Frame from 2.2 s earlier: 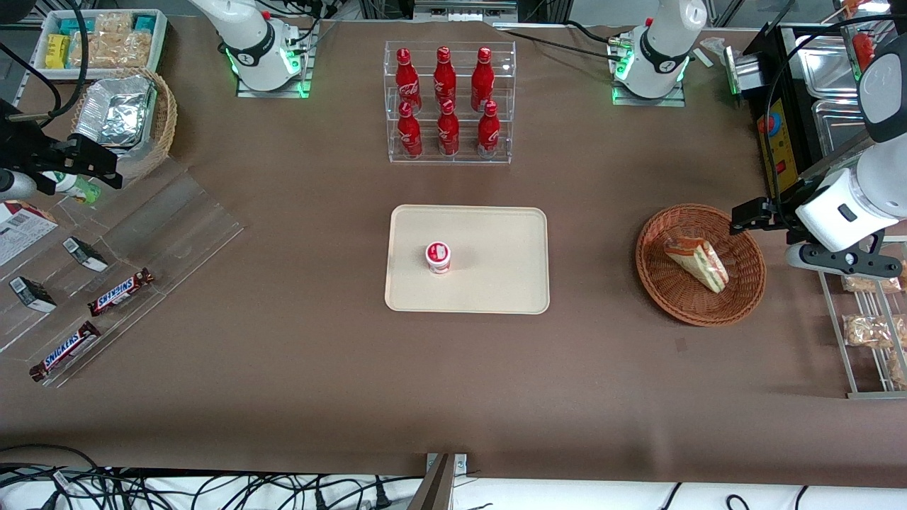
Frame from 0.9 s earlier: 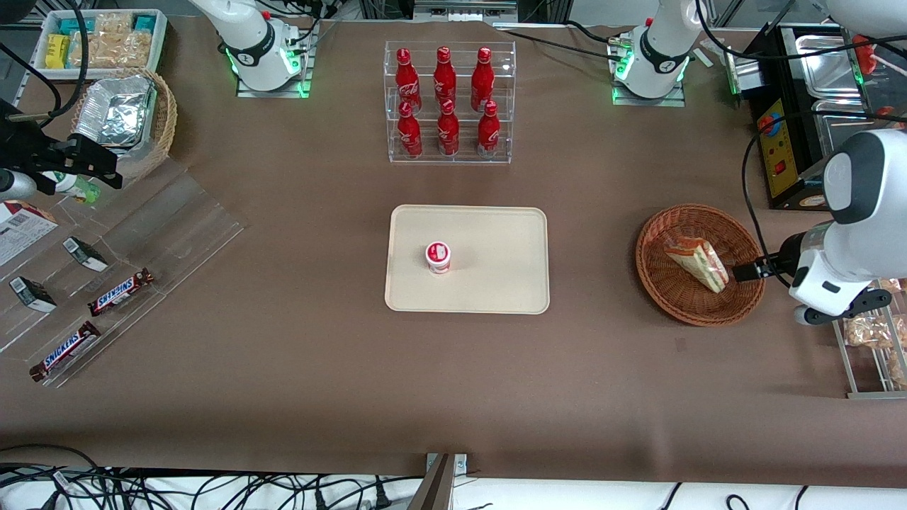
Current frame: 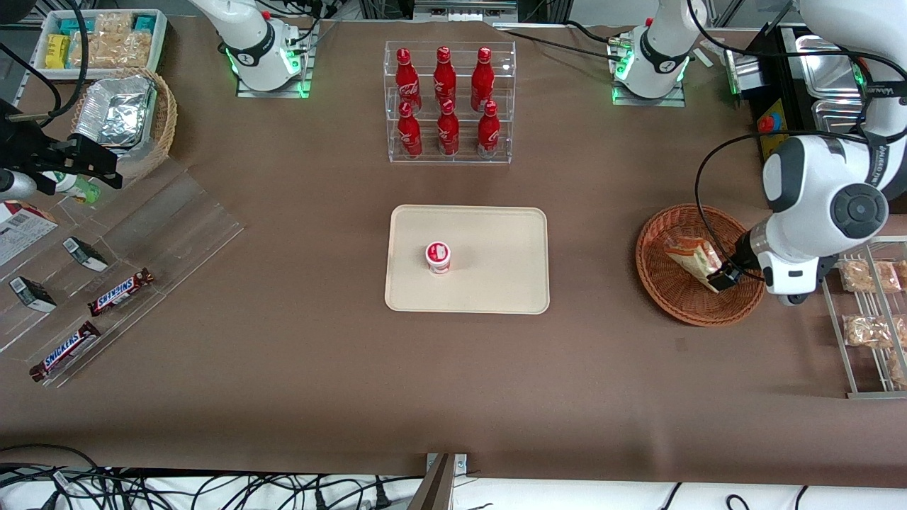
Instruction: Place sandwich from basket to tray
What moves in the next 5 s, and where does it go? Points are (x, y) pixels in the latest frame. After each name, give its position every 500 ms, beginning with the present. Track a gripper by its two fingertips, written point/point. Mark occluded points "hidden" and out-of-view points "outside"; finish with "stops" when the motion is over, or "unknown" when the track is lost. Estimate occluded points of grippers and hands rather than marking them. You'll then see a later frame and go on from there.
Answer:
wrapped triangular sandwich: (699, 264) (699, 264) (699, 264) (699, 264) (699, 264) (698, 263) (694, 255) (654, 245) (579, 240) (528, 247) (514, 255)
gripper: (712, 279)/(737, 248) (698, 273)/(720, 244) (687, 269)/(709, 240) (684, 267)/(706, 239) (686, 267)/(708, 239) (691, 260)/(700, 249) (698, 245)/(705, 240) (650, 231)/(660, 227) (578, 215)/(588, 213) (515, 227)/(524, 227) (508, 238)/(517, 238)

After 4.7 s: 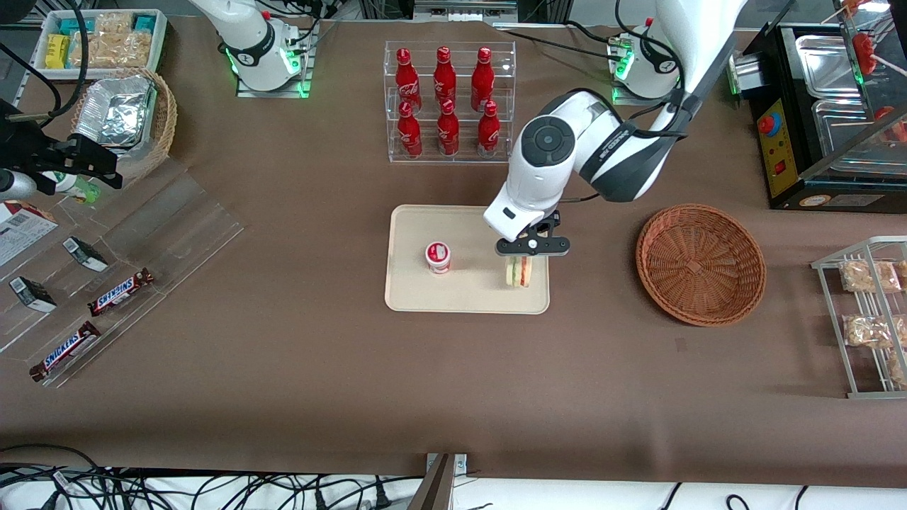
gripper: (514, 236)/(523, 236) (506, 239)/(514, 238) (504, 243)/(512, 243) (505, 248)/(513, 248) (502, 250)/(513, 249) (490, 250)/(525, 247) (487, 255)/(526, 251) (504, 251)/(547, 243) (596, 254)/(645, 248) (695, 272)/(748, 271) (748, 273)/(800, 277)

